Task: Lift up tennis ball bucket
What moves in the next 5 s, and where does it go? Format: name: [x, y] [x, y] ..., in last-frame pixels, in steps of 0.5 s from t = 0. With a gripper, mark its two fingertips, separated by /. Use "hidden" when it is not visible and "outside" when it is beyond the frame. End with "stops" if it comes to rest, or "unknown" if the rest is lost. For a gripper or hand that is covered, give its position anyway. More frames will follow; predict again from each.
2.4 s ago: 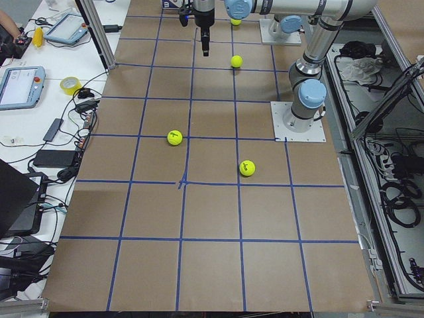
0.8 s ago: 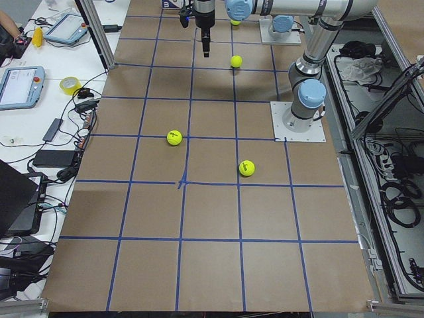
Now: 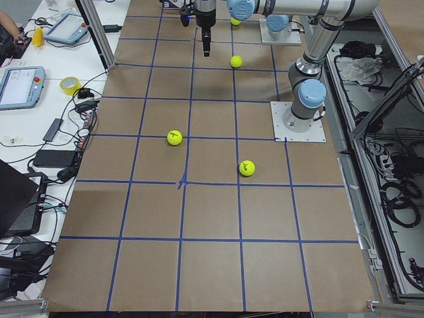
clear tennis ball can with white label: [174, 3] [174, 3] [174, 2] [174, 1] [171, 1] [170, 13] [176, 34] [180, 47] [184, 58] [188, 69] [188, 71]
left gripper: outside outside outside outside [158, 2]/[160, 7] [159, 15]/[164, 20] [163, 37]/[176, 42] [169, 52]/[184, 54] [175, 65]/[191, 66] [180, 75]/[196, 75] [170, 56]/[187, 58]

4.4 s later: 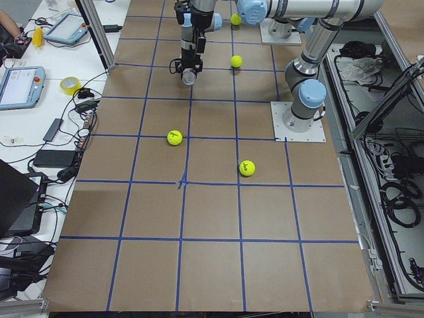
left gripper: [181, 77]/[197, 77] [171, 59]/[188, 60] [161, 40]/[179, 43] outside outside outside outside outside outside outside outside
right gripper: [199, 54]/[202, 48] [202, 57]/[205, 51] [204, 61]/[208, 54] [203, 67]/[207, 60] [199, 75]/[202, 68] [195, 82]/[197, 76] [191, 87]/[193, 82] [190, 91]/[191, 85] [189, 92]/[190, 87] [190, 91]/[190, 87] [185, 84]/[185, 81]

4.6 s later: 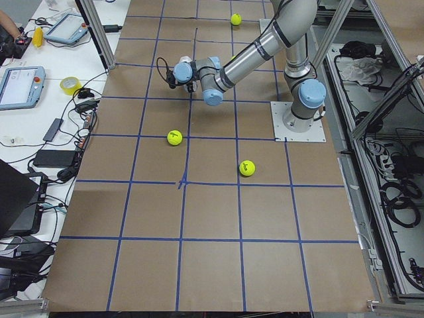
clear tennis ball can with white label: [188, 74] [183, 70] [178, 66] [173, 63] [168, 63] [164, 64] [164, 64] [166, 64] [167, 66] [167, 69] [166, 71]
right gripper: [190, 91]/[190, 87] [184, 83]/[184, 80] [177, 75]/[177, 73] [171, 68]/[171, 65] [165, 59]/[165, 57] [159, 51]/[159, 49] [160, 49]/[160, 47] [164, 49]/[164, 47] [164, 51]/[164, 49] [164, 54]/[164, 51] [164, 56]/[164, 54]

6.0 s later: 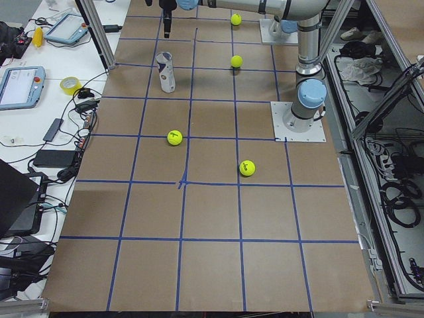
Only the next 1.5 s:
right gripper: [166, 38]/[168, 33] [178, 48]/[179, 42] [184, 56]/[185, 50] [190, 64]/[191, 57]

